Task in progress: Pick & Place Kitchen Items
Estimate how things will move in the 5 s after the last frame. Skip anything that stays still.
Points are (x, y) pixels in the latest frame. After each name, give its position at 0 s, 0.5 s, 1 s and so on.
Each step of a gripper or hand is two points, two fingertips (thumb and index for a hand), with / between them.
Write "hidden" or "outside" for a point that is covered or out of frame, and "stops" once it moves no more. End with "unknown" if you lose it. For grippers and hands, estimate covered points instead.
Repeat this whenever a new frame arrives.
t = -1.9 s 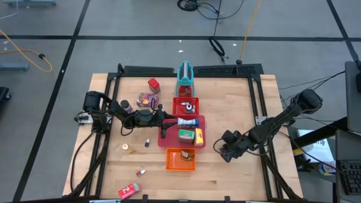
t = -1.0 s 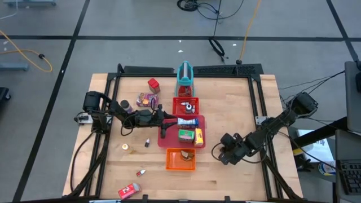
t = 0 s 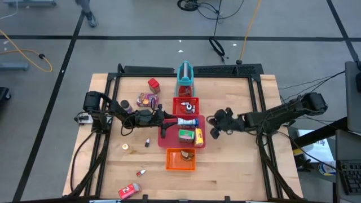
human hand: outside outside outside outside outside outside outside outside (124, 202)/(121, 198) (128, 201)/(126, 195) (131, 195)/(128, 187)
robot's left gripper: (176, 118)/(177, 123) (176, 118)/(177, 123) (176, 117)/(177, 122) (177, 117)/(177, 122) (176, 114)/(177, 119) (166, 103)/(168, 107) (149, 86)/(153, 90) (148, 77)/(151, 81) (149, 72)/(151, 82) (152, 73)/(151, 83) (152, 72)/(150, 80)
robot's right gripper: (209, 121)/(210, 120) (204, 104)/(205, 103) (198, 99)/(199, 98) (190, 99)/(191, 98) (189, 99)/(191, 96) (189, 99)/(191, 96) (189, 99)/(191, 97) (189, 99)/(191, 97) (188, 100)/(191, 97) stops

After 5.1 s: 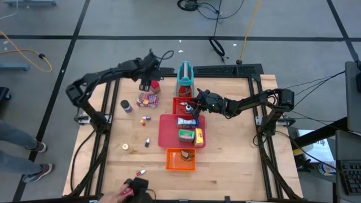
human hand: (132, 193)/(128, 185) (138, 196)/(136, 188) (141, 197)/(138, 189) (142, 196)/(140, 189) (144, 193)/(142, 186) (143, 195)/(141, 187) (144, 193)/(142, 185) (144, 192)/(141, 184) (143, 191)/(140, 183) (142, 193)/(140, 186) (142, 196)/(139, 190)
robot's left gripper: (151, 71)/(149, 79) (155, 77)/(152, 85) (156, 80)/(152, 87) (156, 81)/(153, 88) (157, 81)/(154, 88) (157, 82)/(154, 88) (158, 80)/(155, 87) stops

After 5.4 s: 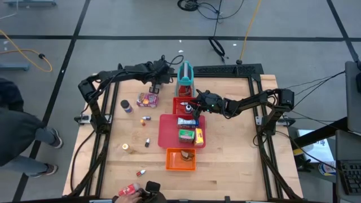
clear jar with red lid: (156, 86) (156, 91) (156, 95) stops
purple printed box: (147, 100) (143, 104) (140, 107) stops
human hand: (142, 198)/(139, 193) (139, 201)/(137, 197) (137, 202)/(134, 200) outside outside outside outside outside outside outside outside
robot's left gripper: (158, 84)/(158, 84) (157, 85)/(157, 85) (156, 87)/(156, 88) (152, 85)/(153, 86) (151, 88)/(157, 95) (150, 92)/(160, 98) (149, 93)/(160, 98) (149, 93)/(159, 98) (152, 96)/(162, 102) (153, 93)/(159, 99) (151, 91)/(158, 97)

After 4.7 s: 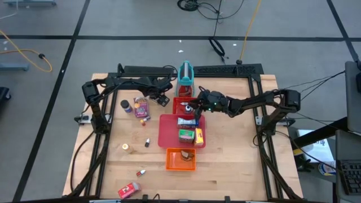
clear jar with red lid: (155, 95) (156, 93) (163, 103) (164, 126) (164, 144) (166, 156) (174, 157) (176, 156) (177, 160) stops
robot's left gripper: (153, 93)/(159, 99) (152, 90)/(159, 96) (160, 99)/(165, 108) (161, 120)/(166, 132) (161, 140)/(165, 151) (166, 152)/(167, 165) (174, 154)/(174, 166) (175, 151)/(176, 164) (175, 150)/(176, 164) (175, 150)/(176, 163) (162, 139)/(165, 150)
robot's right gripper: (188, 104)/(189, 101) (193, 103)/(195, 101) stops

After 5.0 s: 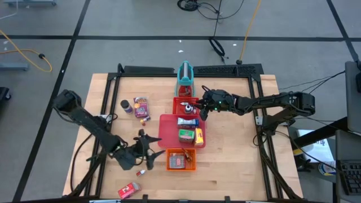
small amber bottle with white cap: hidden hidden hidden (127, 148) (127, 148) (127, 148) (134, 143) (141, 138) (149, 132) (160, 119) (171, 107)
robot's left gripper: (162, 139)/(165, 150) (145, 139)/(148, 150) (136, 137)/(140, 147) (132, 139)/(136, 149) (130, 140)/(134, 149) (131, 141)/(134, 149) (133, 142)/(134, 146) (139, 136)/(141, 140) (155, 124)/(157, 129) (167, 112)/(168, 117) (176, 105)/(178, 109)

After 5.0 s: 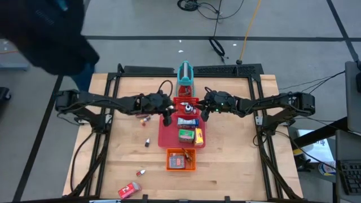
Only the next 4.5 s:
small amber bottle with white cap: (171, 107) (177, 105) (183, 103) (185, 104) stops
robot's left gripper: (176, 105)/(178, 109) (181, 101)/(183, 105) (181, 100)/(183, 106) (178, 100)/(181, 107) (163, 105)/(165, 112) (153, 111)/(155, 117) (145, 115)/(147, 120) (143, 117)/(146, 122) stops

